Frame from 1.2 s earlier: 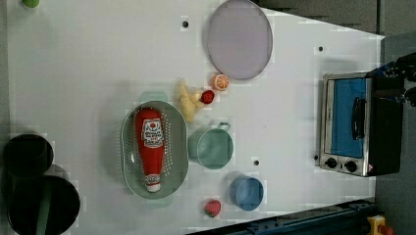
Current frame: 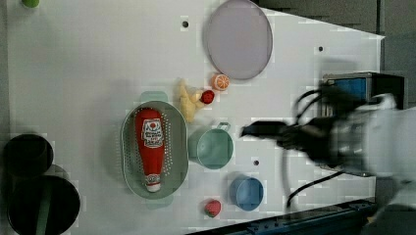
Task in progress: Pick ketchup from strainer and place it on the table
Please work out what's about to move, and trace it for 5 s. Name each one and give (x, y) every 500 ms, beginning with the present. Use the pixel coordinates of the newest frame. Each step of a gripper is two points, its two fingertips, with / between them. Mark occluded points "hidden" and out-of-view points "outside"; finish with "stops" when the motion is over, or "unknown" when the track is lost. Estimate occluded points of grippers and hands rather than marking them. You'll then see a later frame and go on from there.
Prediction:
red ketchup bottle: (150, 146) (150, 146) (150, 146) (150, 146) (149, 146) (148, 147) (168, 144) (222, 123) (272, 112) (307, 108) (288, 116)
black two-finger gripper: (241, 130)/(254, 132) (191, 146)/(203, 151) (150, 158)/(164, 165) (143, 157)/(163, 159) (139, 153)/(161, 153) (138, 148)/(158, 149) (157, 142)/(174, 143) (209, 118)/(225, 123) (263, 105)/(276, 116) (301, 100)/(312, 116) (284, 110)/(297, 130)

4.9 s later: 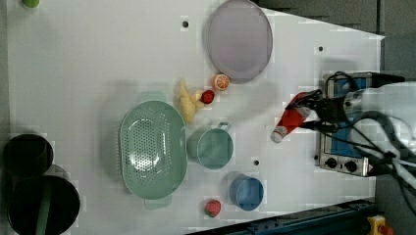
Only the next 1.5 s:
red ketchup bottle: (294, 114) (269, 121) stops
black two-finger gripper: (288, 106)/(300, 125) (276, 118)/(293, 141) (348, 77)/(363, 106) (386, 74)/(395, 108)

